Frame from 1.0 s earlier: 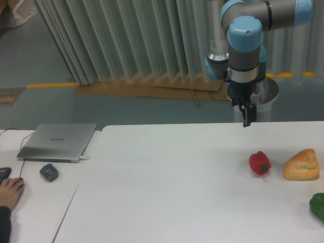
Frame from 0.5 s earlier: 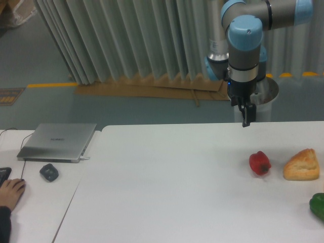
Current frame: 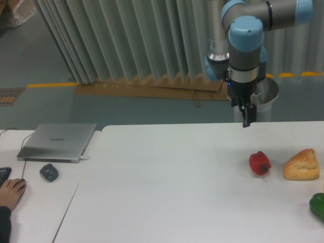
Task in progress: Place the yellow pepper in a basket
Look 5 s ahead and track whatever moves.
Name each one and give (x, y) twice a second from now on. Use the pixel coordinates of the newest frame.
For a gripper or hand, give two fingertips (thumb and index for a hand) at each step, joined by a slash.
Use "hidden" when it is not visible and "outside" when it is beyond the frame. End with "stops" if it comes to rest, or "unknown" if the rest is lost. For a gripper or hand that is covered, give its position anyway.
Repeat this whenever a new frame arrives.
human hand: (2, 187)/(11, 180) (2, 187)/(11, 180) (2, 187)/(11, 179) (2, 187)/(11, 179) (2, 187)/(11, 179) (2, 187)/(11, 180) (2, 187)/(11, 179) (2, 186)/(9, 177) (0, 186)/(3, 176) outside outside
gripper: (247, 126)/(236, 107) (248, 127)/(237, 109) (253, 128)/(241, 110) (268, 130)/(253, 112) (301, 143)/(280, 126) outside/(298, 147) outside/(305, 156) outside/(313, 157) outside/(321, 165) outside outside

